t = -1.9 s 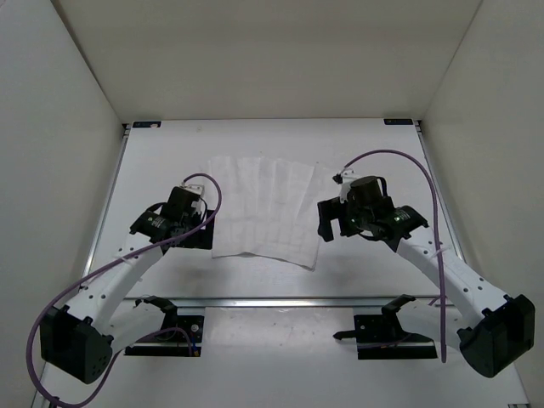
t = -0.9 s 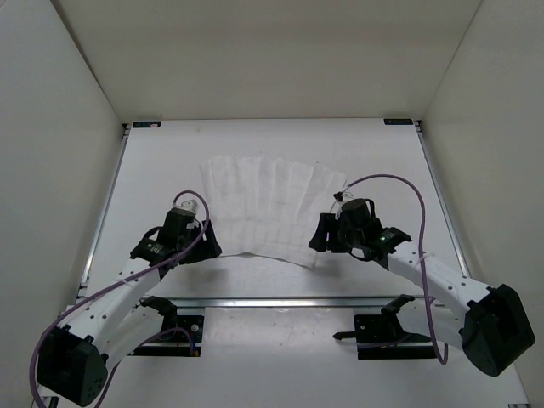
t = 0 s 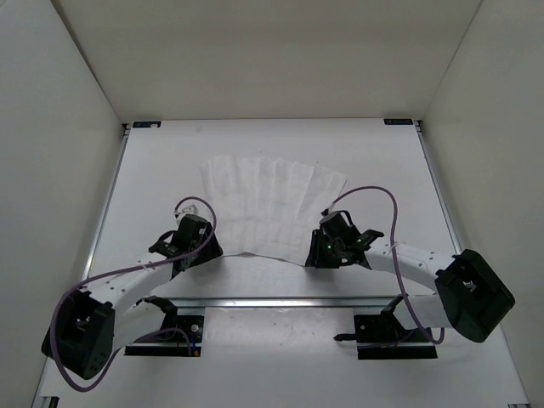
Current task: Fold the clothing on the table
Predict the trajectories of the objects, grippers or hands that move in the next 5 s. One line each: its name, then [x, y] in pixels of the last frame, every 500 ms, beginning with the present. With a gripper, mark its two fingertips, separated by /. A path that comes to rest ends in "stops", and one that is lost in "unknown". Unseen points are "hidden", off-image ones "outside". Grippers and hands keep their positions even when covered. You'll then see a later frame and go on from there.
white pleated skirt: [269, 209] [269, 207] [275, 144] [273, 193] [273, 229] [275, 235] [275, 223] [273, 212] [276, 227] stops
robot's left gripper: [203, 257]/[222, 250] [218, 248]/[218, 248] [228, 131]/[228, 131] [227, 258]/[227, 258] [224, 265]/[224, 265] [223, 251]/[223, 251] [222, 229]/[222, 229] [224, 222]/[224, 222] [223, 243]/[223, 243] [207, 198]/[222, 188] [204, 246]/[221, 237]
robot's right gripper: [308, 264]/[314, 265] [313, 261]/[313, 261] [319, 135]/[320, 135] [326, 257]/[327, 257] [329, 273]/[330, 273] [341, 269]/[341, 269] [333, 244]/[334, 244] [338, 232]/[339, 232] [338, 256]/[339, 256] [326, 188]/[339, 195] [335, 244]/[349, 251]

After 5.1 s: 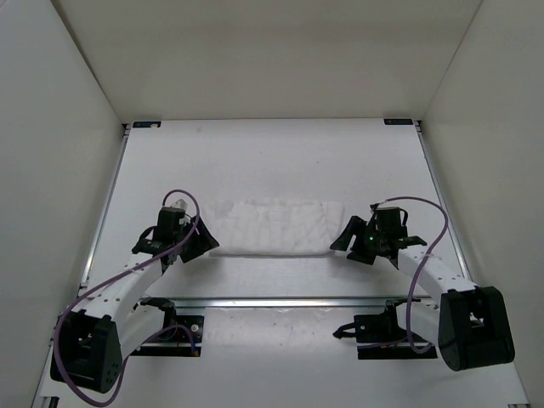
white pleated skirt: [275, 227] [275, 227] [283, 223] [295, 215] [289, 213] stops
robot's left gripper: [202, 252]/[218, 243] [204, 259]/[220, 250] [221, 249]/[221, 249] [256, 235]/[256, 235] [258, 230]/[258, 230] [257, 232]/[257, 232] [250, 237]/[257, 232] [244, 234]/[253, 228] [250, 234]/[255, 231] [255, 232]/[255, 232] [255, 232]/[255, 232]
robot's right gripper: [332, 247]/[346, 255] [330, 245]/[332, 246] [337, 244]/[338, 244] [339, 209]/[339, 210] [280, 219]/[281, 219] [263, 222]/[263, 222] [253, 216]/[262, 214] [280, 207]/[292, 204] [275, 222]/[284, 216] [271, 216]/[276, 214] [269, 223]/[278, 219]

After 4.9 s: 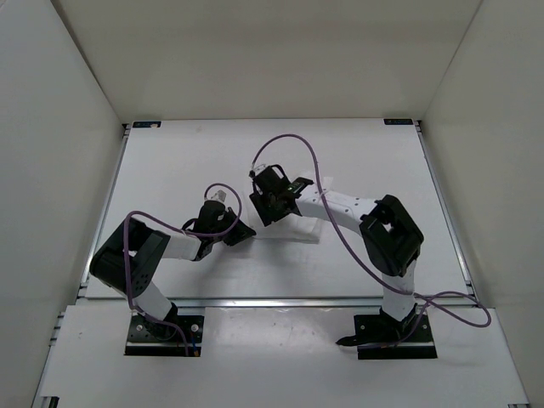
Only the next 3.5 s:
robot's left gripper: [255, 232]/[255, 232] [256, 232]/[256, 232] [256, 232]/[256, 232] [253, 235]/[259, 231] [245, 237]/[252, 233] [255, 235]/[258, 233] [237, 230]/[244, 226] [218, 219]/[236, 219]
robot's right gripper: [266, 220]/[276, 214] [268, 220]/[268, 220] [253, 223]/[253, 223] [251, 224]/[259, 220] [283, 214]/[284, 213] [271, 220]/[271, 220] [269, 202]/[271, 202] [298, 201]/[324, 191]

